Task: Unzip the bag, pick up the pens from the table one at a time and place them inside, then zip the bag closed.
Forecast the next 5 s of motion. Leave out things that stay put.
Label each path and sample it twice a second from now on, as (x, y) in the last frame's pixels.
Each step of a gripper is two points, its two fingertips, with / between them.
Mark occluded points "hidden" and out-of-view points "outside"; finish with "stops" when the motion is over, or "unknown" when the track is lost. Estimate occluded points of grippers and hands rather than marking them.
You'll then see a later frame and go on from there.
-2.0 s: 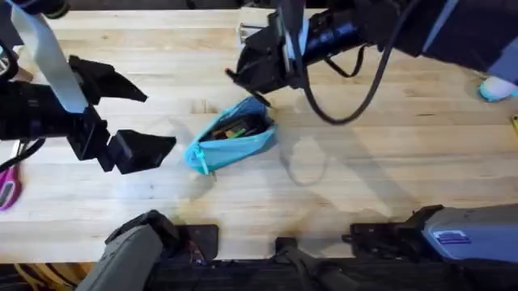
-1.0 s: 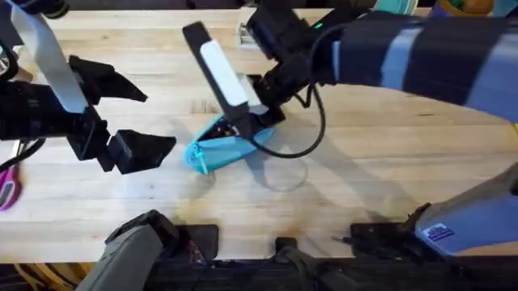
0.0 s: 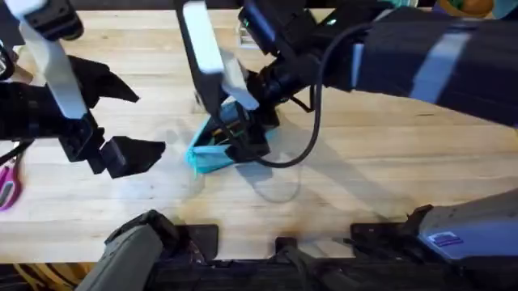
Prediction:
robot's left gripper: (140, 97)/(166, 138) (147, 108)/(157, 147) (153, 112)/(159, 144) (176, 114)/(175, 148) (172, 110)/(171, 145) (175, 122)/(171, 156) (175, 122)/(171, 156) (175, 122)/(171, 156) (175, 122)/(171, 156) (177, 117)/(175, 151) (179, 108)/(180, 142)
robot's right gripper: (223, 150)/(213, 108) (210, 132)/(220, 84) (208, 128)/(235, 95) (201, 151)/(245, 138) (190, 163)/(233, 158) (179, 156)/(220, 157) (182, 152)/(200, 154) (181, 150)/(193, 152) (185, 150)/(185, 150) (187, 128)/(187, 128) (180, 119)/(180, 119)

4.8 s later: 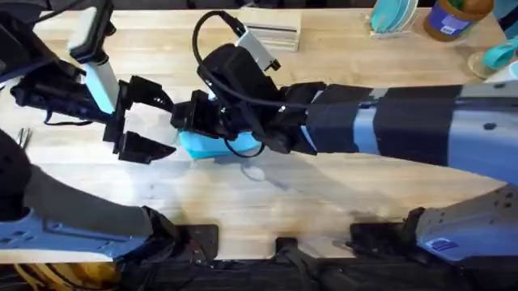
robot's left gripper: (177, 111)/(177, 145) (189, 110)/(188, 141) (197, 118)/(197, 129) (198, 122)/(198, 122) (203, 118)/(203, 118) (199, 123)/(199, 123) (199, 123)/(199, 123) (199, 110)/(198, 139) (162, 93)/(162, 126) (153, 92)/(154, 125) (153, 93)/(154, 126)
robot's right gripper: (179, 121)/(180, 121) (181, 118)/(181, 118) (181, 118)/(181, 118) (193, 108)/(194, 108) (229, 91)/(229, 91) (242, 77)/(242, 77) (206, 77)/(246, 69) (206, 76)/(247, 69) (199, 103)/(240, 90) (177, 144)/(220, 128) (168, 140)/(210, 128)

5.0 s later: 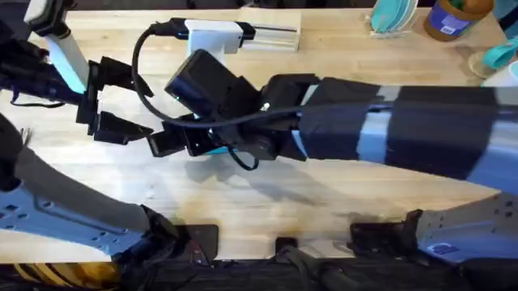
robot's left gripper: (153, 93)/(154, 126) (153, 93)/(154, 126) (153, 93)/(154, 126) (153, 93)/(154, 126) (153, 93)/(154, 126) (153, 93)/(154, 126) (155, 91)/(157, 123) (173, 108)/(173, 137) stops
robot's right gripper: (168, 140)/(210, 128) (165, 135)/(205, 123) (178, 129)/(192, 125) (188, 128)/(188, 128) (186, 126)/(186, 126) (187, 112)/(187, 112) (190, 106)/(190, 106) (192, 100)/(192, 100) (186, 97)/(205, 93) (170, 129)/(217, 113) (175, 140)/(221, 121)

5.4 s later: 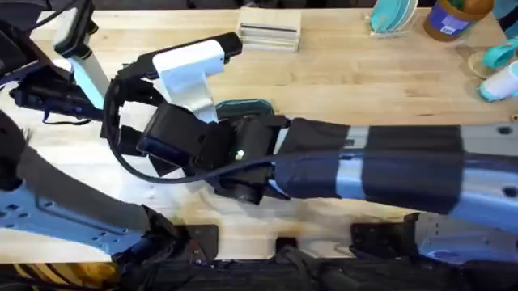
robot's left gripper: (170, 107)/(172, 138) (168, 113)/(168, 144) (167, 115)/(166, 146) (167, 115)/(166, 146) (168, 117)/(167, 148) (186, 114)/(182, 145) (198, 101)/(197, 130) (197, 104)/(196, 132) (197, 117)/(197, 117) stops
robot's right gripper: (174, 144)/(215, 127) (179, 134)/(214, 122) (186, 125)/(207, 119) (190, 123)/(200, 120) (194, 123)/(194, 123) (187, 112)/(188, 112) (190, 113)/(190, 113) (190, 113)/(190, 113) (192, 110)/(192, 110) (216, 104)/(216, 104) (257, 92)/(257, 91)

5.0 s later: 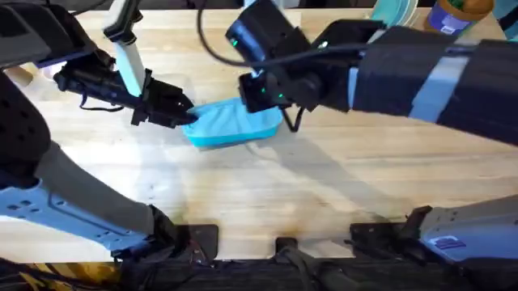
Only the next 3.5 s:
robot's left gripper: (198, 114)/(198, 114) (201, 112)/(201, 112) (202, 112)/(202, 112) (200, 114)/(200, 114) (197, 116)/(197, 116) (197, 106)/(196, 126) (197, 101)/(196, 131) (166, 50)/(176, 93)
robot's right gripper: (257, 92)/(257, 91) (292, 87)/(292, 87) (293, 101)/(293, 101) (296, 84)/(303, 84) (311, 47)/(356, 47) (314, 47)/(362, 43) stops

